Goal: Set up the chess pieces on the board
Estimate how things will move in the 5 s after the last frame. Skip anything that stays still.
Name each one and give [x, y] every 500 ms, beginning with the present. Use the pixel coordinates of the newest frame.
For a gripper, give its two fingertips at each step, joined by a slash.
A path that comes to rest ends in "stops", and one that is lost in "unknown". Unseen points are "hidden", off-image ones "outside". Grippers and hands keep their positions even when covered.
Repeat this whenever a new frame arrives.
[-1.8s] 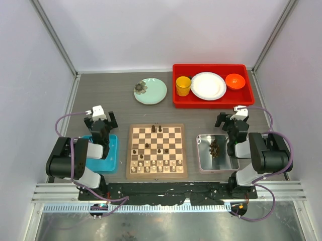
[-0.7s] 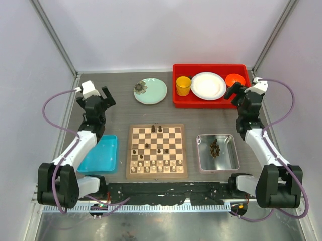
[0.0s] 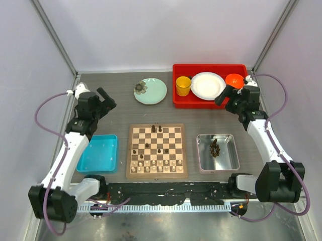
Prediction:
robot's left gripper: [98, 111]/[112, 100] [90, 114]/[107, 105] [101, 118]/[119, 114] [109, 126]/[127, 125] [109, 126]/[127, 126] [114, 127]/[131, 127] [117, 129]/[134, 129] [114, 131]/[132, 132] stops
robot's right gripper: [216, 100]/[231, 106] [216, 102]/[231, 110] [186, 112]/[202, 114] [182, 125]/[198, 126] [188, 130]/[203, 131] [193, 131]/[208, 133] [194, 134]/[208, 136] [174, 137]/[187, 136] [166, 145]/[175, 144] [165, 148]/[172, 146] [167, 145]/[175, 144]

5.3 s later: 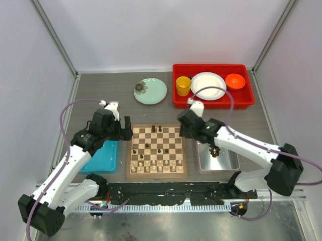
dark chess bishop: hidden [215, 142] [215, 142] [215, 142] [215, 142] [215, 122] [179, 128] [167, 126] [166, 129] stops
robot's right gripper: [183, 131]/[191, 131] [215, 137]/[225, 142] [215, 137]/[223, 141] [215, 138]/[221, 141] [216, 139]/[219, 140] [217, 119]/[219, 120] [177, 125]/[180, 125] [166, 124]/[168, 123] [165, 127]/[168, 127] stops

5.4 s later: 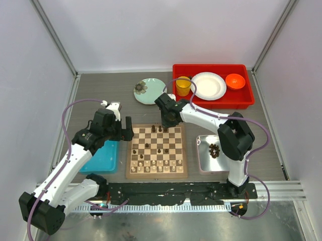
dark chess knight: [212, 150] [212, 150] [212, 150] [212, 150] [212, 150] [212, 150] [212, 149] [209, 143] [204, 138] [195, 134] [184, 130]
robot's right gripper: [165, 127]/[167, 127] [164, 128]/[168, 128] [164, 126]/[170, 126] [195, 131]/[203, 132] [208, 143]/[214, 145] [210, 147]/[215, 149] [212, 149]/[215, 150] [212, 146]/[213, 146] [207, 137]/[209, 138] [198, 135]/[199, 135] [183, 127]/[185, 127]

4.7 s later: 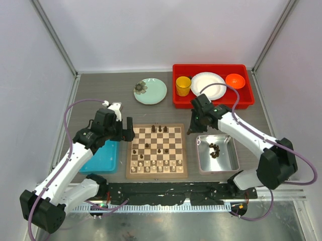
dark chess knight: [189, 133] [178, 127] stops
robot's right gripper: [190, 131]/[191, 131] [178, 126]/[180, 126] [178, 126]/[180, 126] [177, 127]/[179, 127] [177, 128]/[179, 127] [178, 128]/[180, 128] [178, 128]/[180, 128] [176, 128]/[183, 128] [199, 121]/[205, 122] [214, 136]/[221, 138] [210, 136]/[216, 138]

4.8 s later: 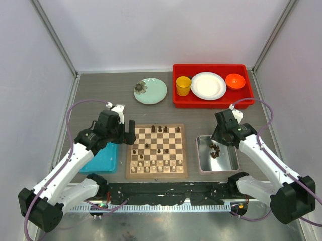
robot's right gripper: [214, 138]/[220, 140] [189, 121]/[195, 122] [174, 123]/[179, 123] [176, 124]/[180, 124] [176, 126]/[181, 125] [176, 127]/[179, 127] [176, 128]/[179, 128] [176, 128]/[177, 128] [173, 128]/[175, 128] stops

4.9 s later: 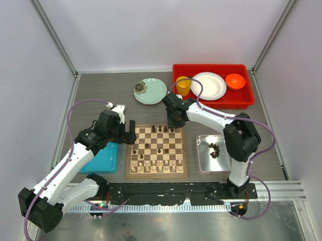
dark chess piece: [217, 148] [217, 148] [217, 148] [217, 148] [217, 148] [217, 148] [217, 148] [217, 148] [217, 146] [218, 139] [187, 120]
robot's right gripper: [171, 128]/[175, 128] [169, 128]/[174, 128] [169, 128]/[173, 128] [169, 123]/[175, 123] [209, 122]/[215, 124] [217, 142]/[222, 144] [216, 145]/[221, 147] [217, 145]/[219, 146] [218, 146]/[220, 146] [220, 137]/[221, 137] [193, 116]/[195, 116]

